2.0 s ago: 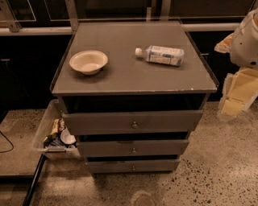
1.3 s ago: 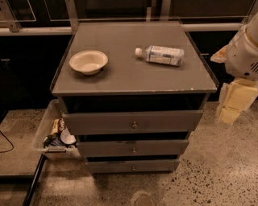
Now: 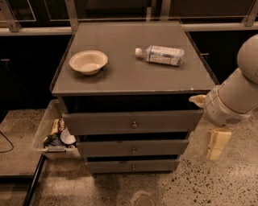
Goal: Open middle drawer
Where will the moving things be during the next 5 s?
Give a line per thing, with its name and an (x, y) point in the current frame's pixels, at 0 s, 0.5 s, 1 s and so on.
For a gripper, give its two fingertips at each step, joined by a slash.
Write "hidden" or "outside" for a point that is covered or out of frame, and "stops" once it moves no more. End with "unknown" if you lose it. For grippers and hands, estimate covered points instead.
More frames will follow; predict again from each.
robot gripper: (189, 99)/(211, 161) (189, 108)/(210, 165) (183, 115)/(202, 169) (175, 126)/(192, 176) (172, 134)/(188, 182) (170, 139)/(185, 186) (168, 140)/(183, 186) (167, 138)/(179, 180) (165, 136)/(176, 177) (163, 135)/(172, 174) (162, 133)/(169, 171)

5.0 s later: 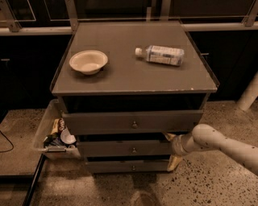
robot gripper: (162, 133)/(169, 171) (163, 132)/(168, 168) (162, 133)/(166, 167) (159, 136)/(162, 162) (157, 138)/(158, 157) (157, 140)/(158, 154) (157, 142)/(158, 155) (158, 142)/(159, 158) (158, 141)/(160, 160) (159, 141)/(160, 161) (159, 143)/(160, 160)

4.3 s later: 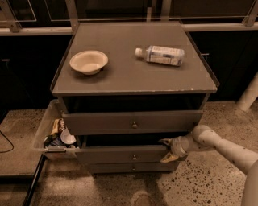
grey drawer with brass knob: (132, 151) (132, 151) (132, 152) (132, 152) (132, 152) (132, 153) (132, 154) (132, 156) stops
robot gripper: (159, 141)/(160, 161) (159, 142)/(160, 160) (160, 144)/(160, 160) (160, 145)/(160, 159) (160, 146)/(160, 160) (160, 146)/(162, 165) (162, 149)/(163, 166) (163, 153)/(164, 167) (163, 154)/(164, 168) (163, 154)/(165, 170) (163, 152)/(169, 179)

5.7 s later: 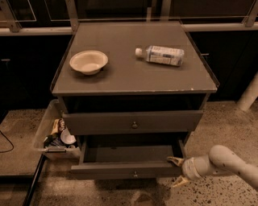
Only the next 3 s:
grey drawer with brass knob: (132, 158) (132, 165) (131, 168) stops
robot gripper: (167, 158)/(172, 186) (171, 174)/(174, 191) (173, 179)/(175, 192) (173, 179)/(178, 196) (174, 179)/(185, 204) (175, 166)/(192, 204) (173, 155)/(190, 204)

